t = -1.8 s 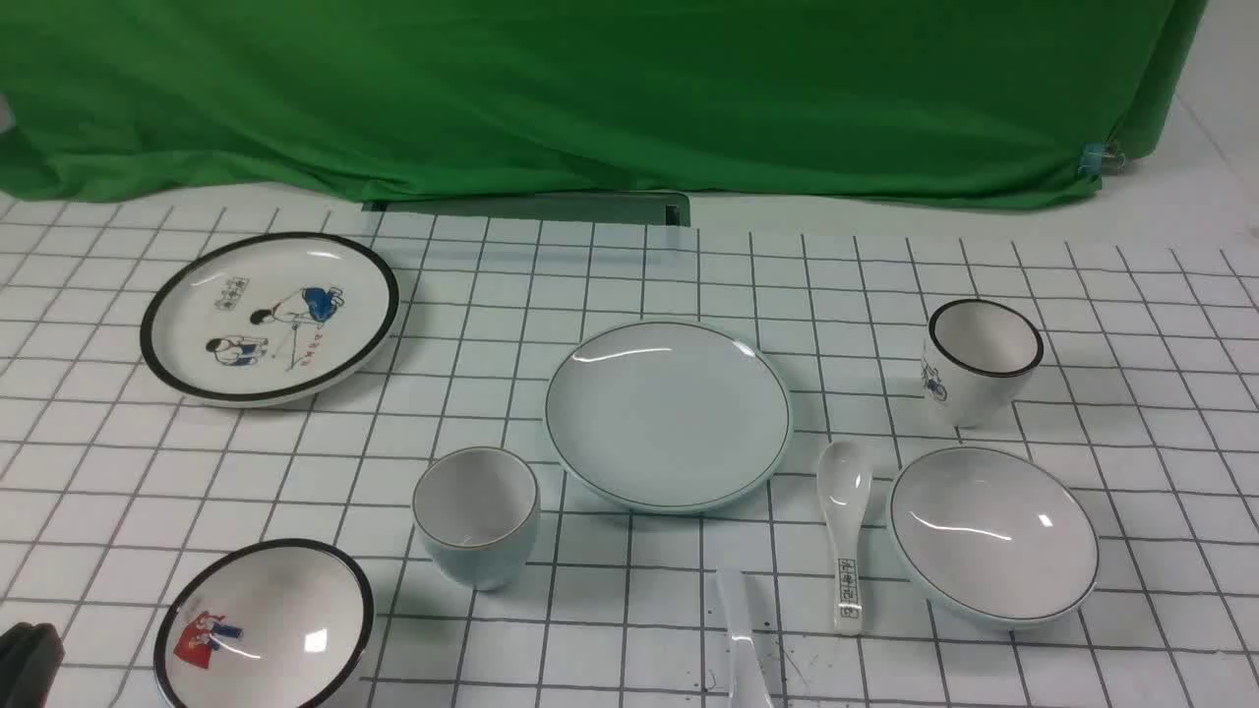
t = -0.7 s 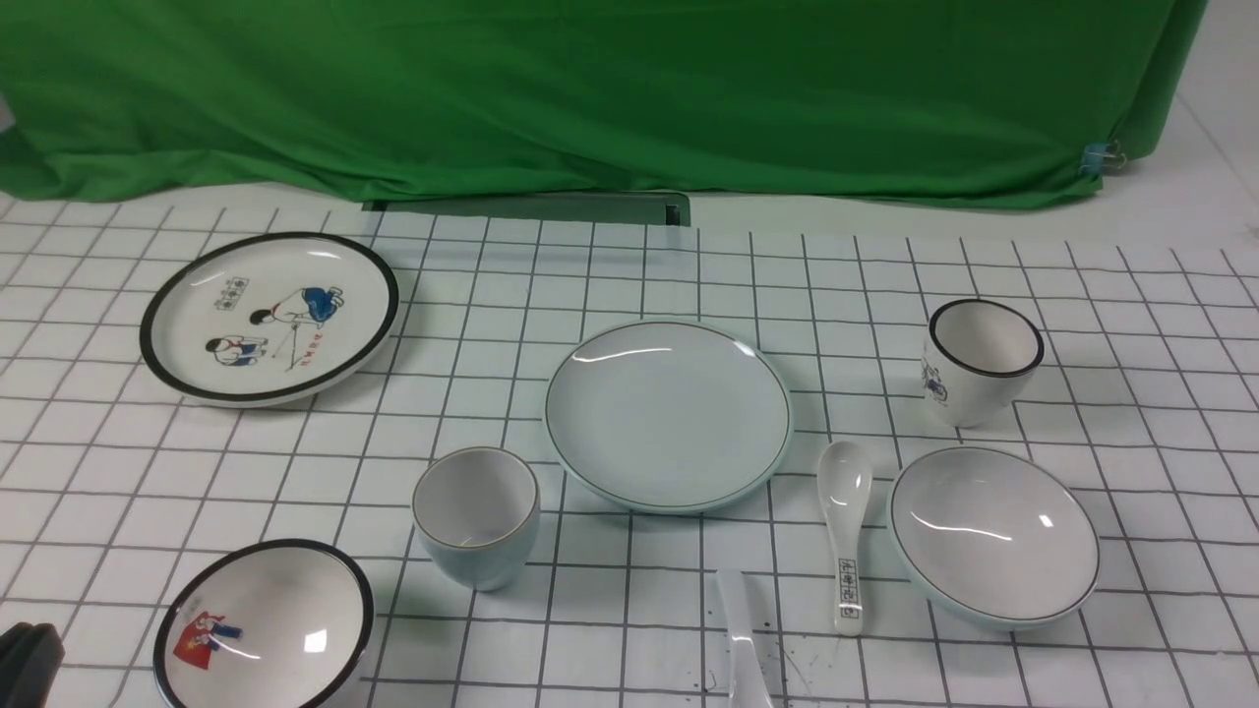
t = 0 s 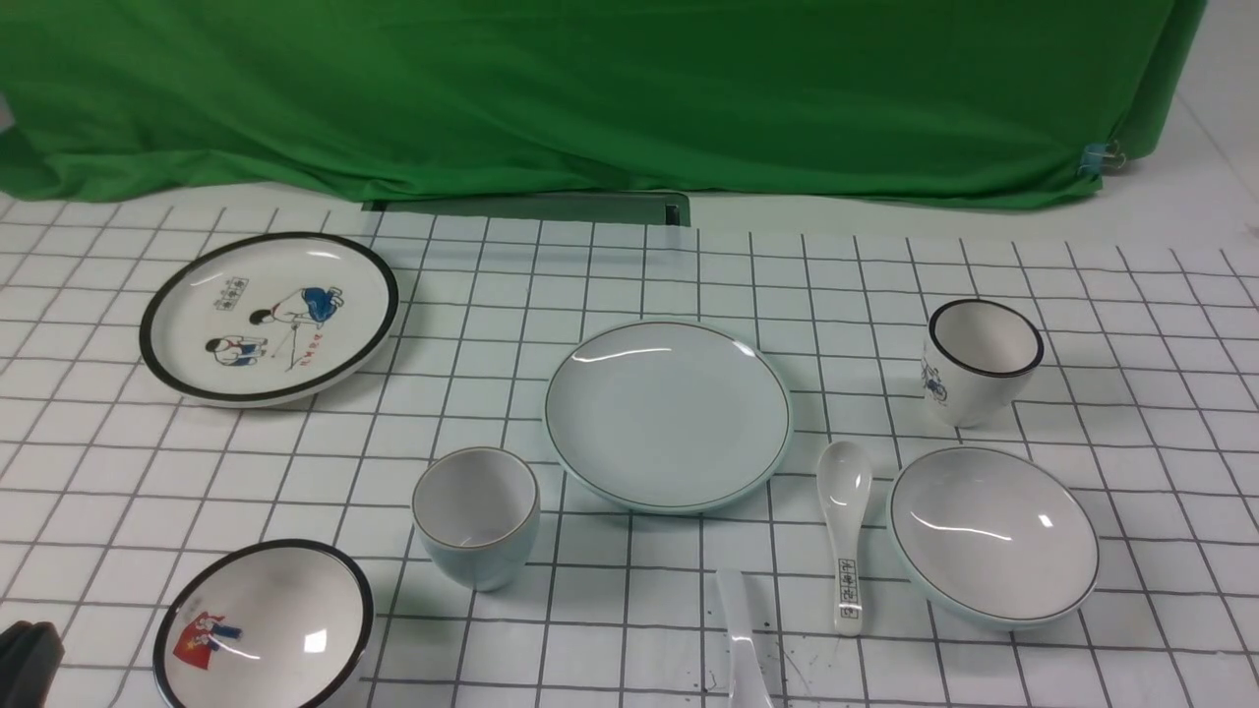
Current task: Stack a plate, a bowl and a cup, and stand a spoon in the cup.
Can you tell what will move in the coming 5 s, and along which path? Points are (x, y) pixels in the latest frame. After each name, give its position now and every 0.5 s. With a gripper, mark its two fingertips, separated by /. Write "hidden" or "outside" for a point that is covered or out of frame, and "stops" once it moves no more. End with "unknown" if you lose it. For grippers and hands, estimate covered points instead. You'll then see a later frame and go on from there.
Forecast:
pale blue bowl: (991, 537) (991, 537) (991, 537) (991, 537) (991, 537) (991, 537) (987, 535) (907, 441) (736, 323) (672, 364) (661, 385)
robot's left gripper: (29, 647)/(32, 647) (45, 593)/(45, 592) outside (47, 406)/(50, 407) (321, 483)/(323, 484) (387, 418)/(389, 419) (399, 388)/(401, 389) (392, 386)/(393, 387) (393, 382)/(395, 383) (399, 369)/(401, 370) (389, 373)/(403, 381)
robot's right gripper: outside outside outside outside (1187, 504)/(1189, 503) (1030, 518)/(1094, 498) (1023, 520)/(1050, 513) (1041, 390)/(1051, 387) (789, 280)/(798, 278) (737, 359)/(745, 357) (715, 360)/(751, 351)

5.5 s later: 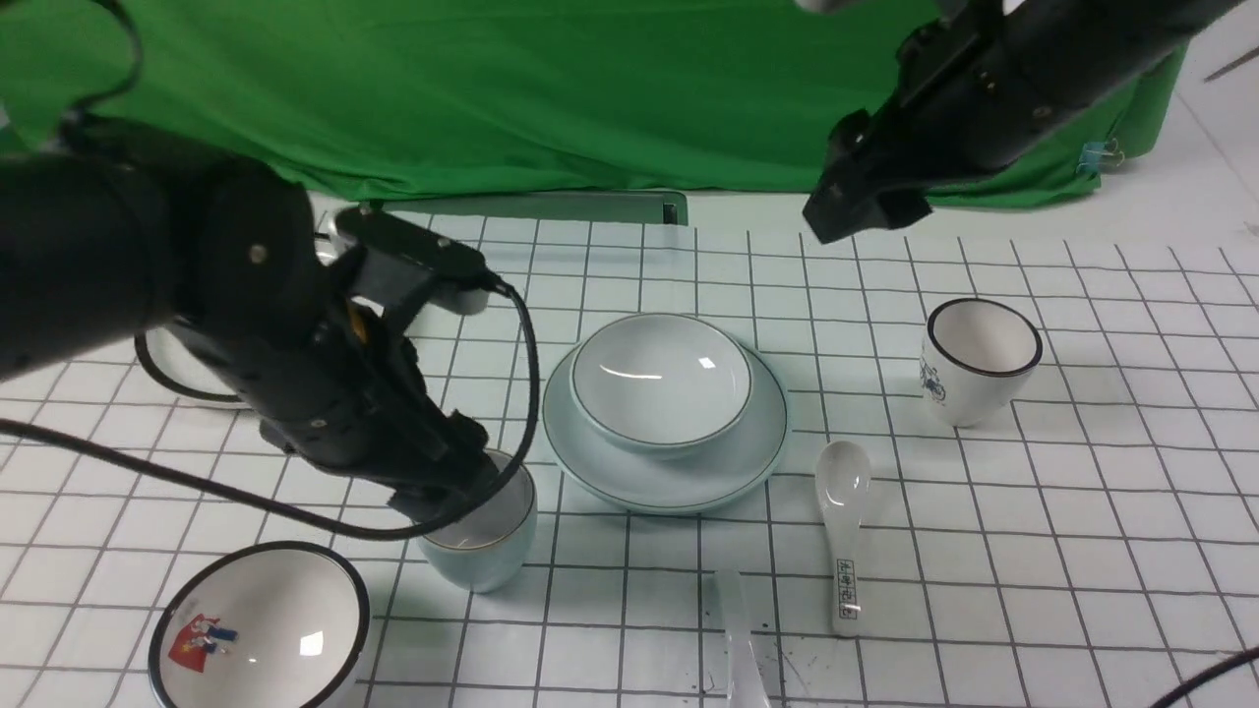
pale blue cup: (476, 517) (531, 431) (615, 341) (661, 346) (664, 359) stops
plain white spoon: (746, 665) (746, 665) (746, 665) (746, 665) (746, 665) (746, 665) (746, 665) (746, 665) (753, 632) (730, 523) (653, 242)
robot's left gripper: (383, 462)/(461, 506) (437, 493)/(443, 497) (606, 268)/(611, 270) (630, 329)/(634, 331) (615, 270)/(660, 293) (430, 30)/(451, 42) (287, 433)/(288, 433) (197, 603)/(198, 603) (230, 617)/(230, 617) (235, 594)/(236, 595) (245, 561)/(247, 562)
robot's right gripper: (822, 220)/(880, 184) (917, 309)/(976, 264) (988, 350)/(1051, 299) (987, 350)/(1052, 302) (983, 340)/(1049, 292) (959, 502)/(1021, 450) (728, 614)/(790, 555) (679, 601)/(754, 557) (689, 627)/(751, 594) (656, 446)/(681, 430) (628, 116)/(655, 106)

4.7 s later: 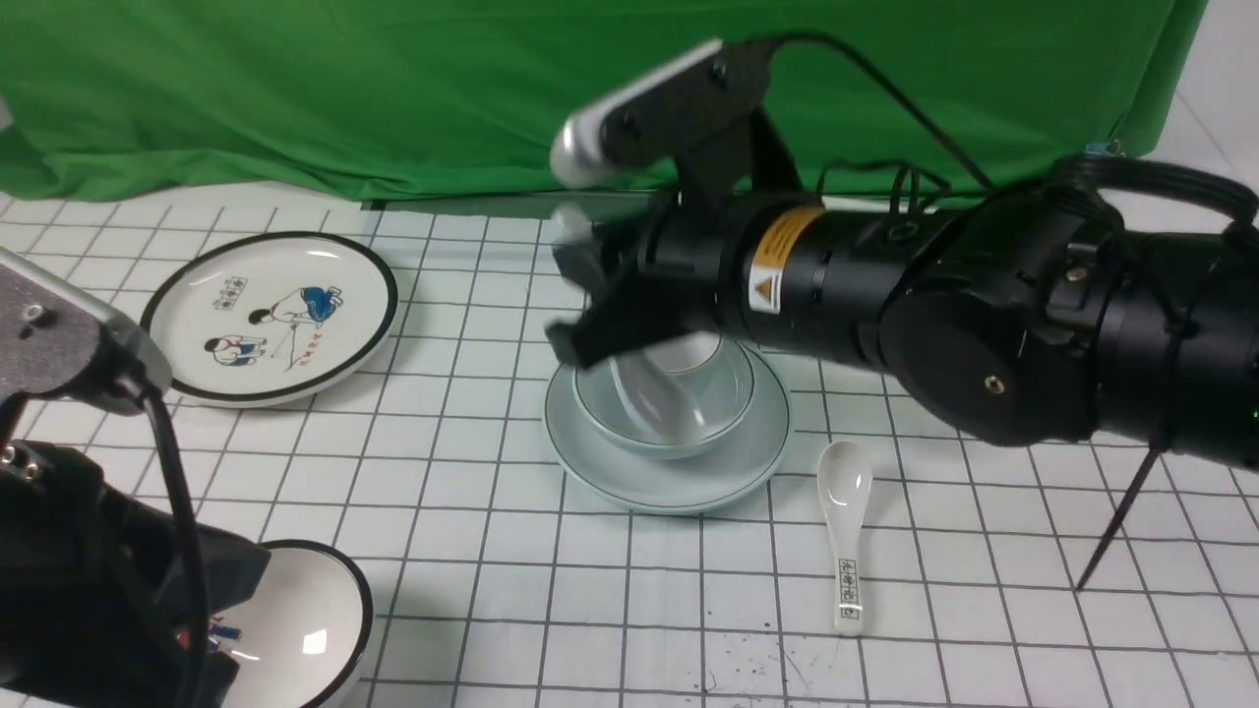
plain white spoon: (629, 342) (659, 220) (650, 273) (651, 306) stops
robot's left gripper: (244, 568)/(245, 569) (252, 522)/(254, 523) (242, 510)/(244, 511) (16, 552)/(19, 553) outside stops
robot's right gripper: (571, 258)/(597, 240) (626, 143)/(651, 137) (615, 196)/(638, 184) (655, 157)/(684, 142) (1004, 19)/(1007, 18) outside outside outside outside outside outside

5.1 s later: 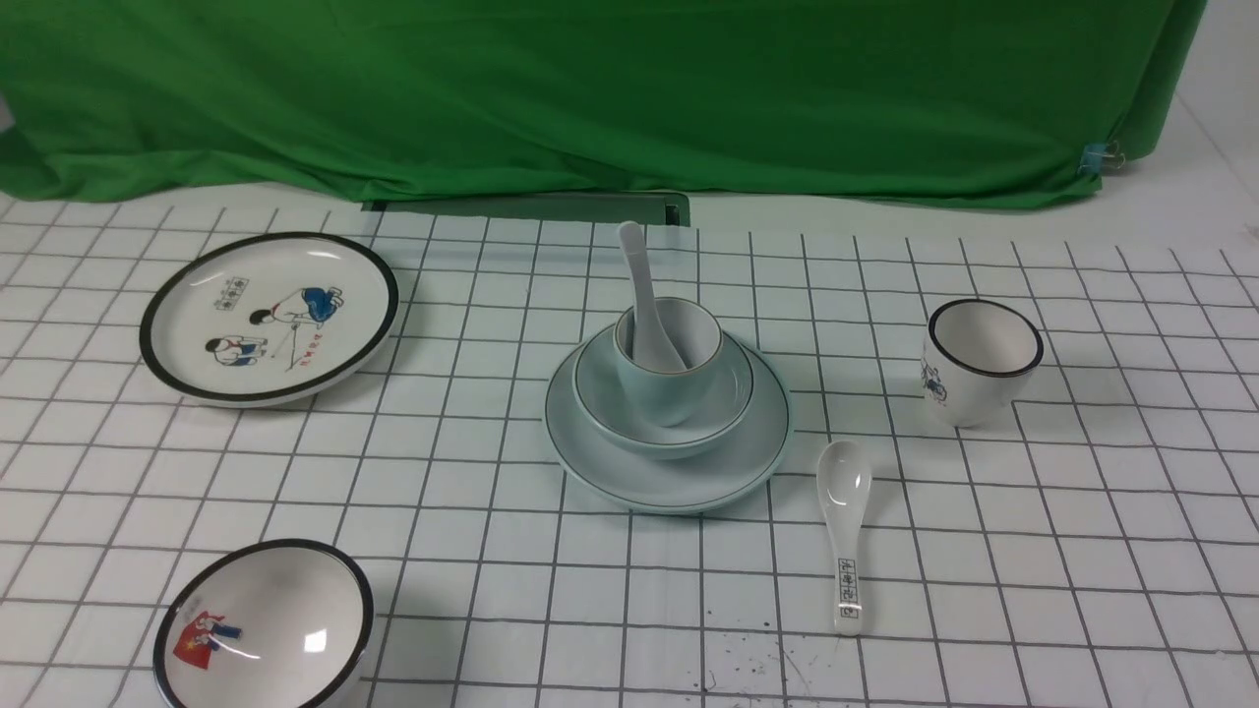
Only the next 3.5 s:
robot's left gripper: outside outside (11, 631)/(14, 631) (23, 649)/(26, 649) stops

